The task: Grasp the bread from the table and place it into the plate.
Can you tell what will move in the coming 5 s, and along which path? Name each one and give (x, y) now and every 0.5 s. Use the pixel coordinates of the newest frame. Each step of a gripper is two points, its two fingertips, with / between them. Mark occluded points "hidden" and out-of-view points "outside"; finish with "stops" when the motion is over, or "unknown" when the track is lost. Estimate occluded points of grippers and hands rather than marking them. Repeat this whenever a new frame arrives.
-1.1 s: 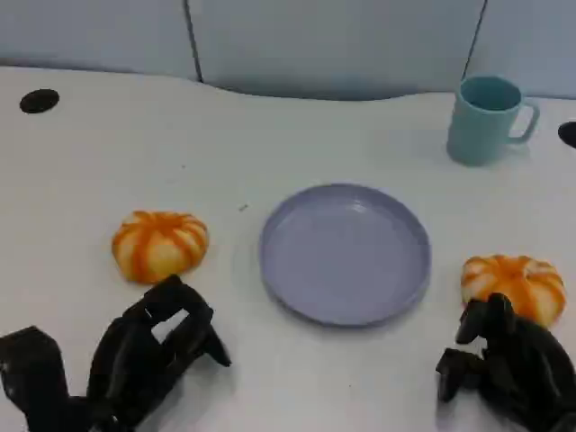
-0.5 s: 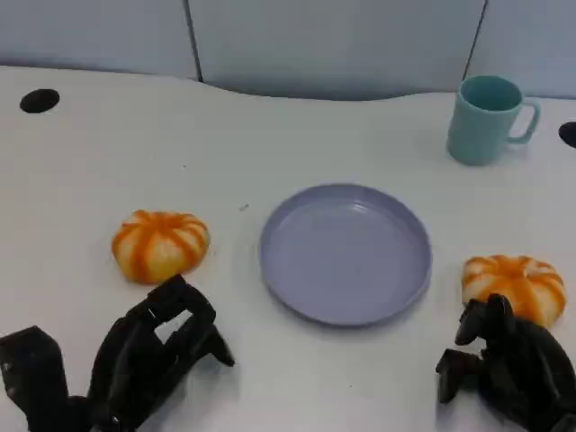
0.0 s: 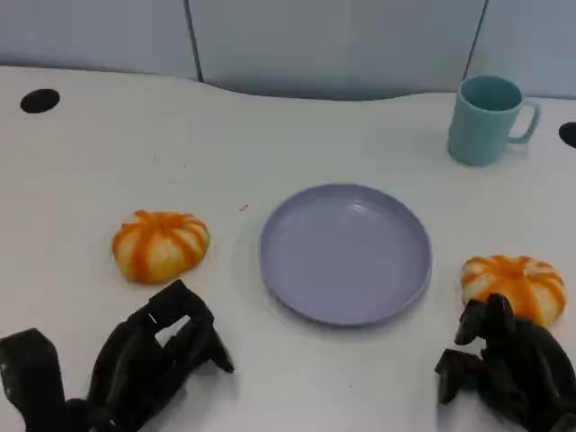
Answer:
orange striped bread roll: (160, 246) (160, 246) (160, 246) (160, 246) (160, 246) (160, 246) (160, 246) (161, 246) (163, 246) (160, 247) (185, 212)
left gripper: (231, 370)/(212, 322) (215, 327)/(216, 263) (203, 295)/(220, 218) (200, 304)/(222, 223) (169, 287)/(203, 197) (153, 267)/(187, 175) (163, 280)/(196, 202) (170, 284)/(200, 216) (172, 286)/(198, 223) (174, 282)/(194, 235) (202, 248)/(213, 204)
right gripper: (444, 401)/(459, 342) (441, 400)/(457, 341) (438, 399)/(454, 339) (437, 399)/(452, 339) (433, 399)/(448, 339) (433, 399)/(446, 339) (435, 402)/(448, 343) (439, 410)/(452, 350) (444, 419)/(458, 358) stops

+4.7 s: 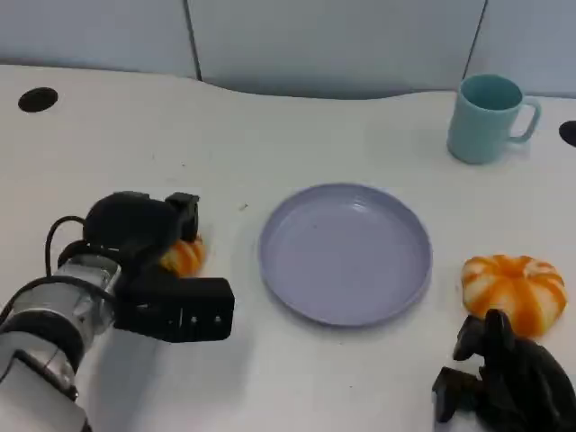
orange striped bread roll: (159, 246) (203, 190) (286, 198) (337, 216) (340, 247) (331, 265) (327, 271) stops
left gripper: (176, 278)/(191, 239) (220, 229)/(229, 181) (294, 236)/(312, 192) (338, 252)/(366, 209) (337, 277)/(377, 232) (333, 279)/(383, 209) (337, 272)/(367, 174) (331, 264)/(343, 158) (293, 263)/(286, 190) (253, 314)/(228, 261) (234, 360)/(206, 304)

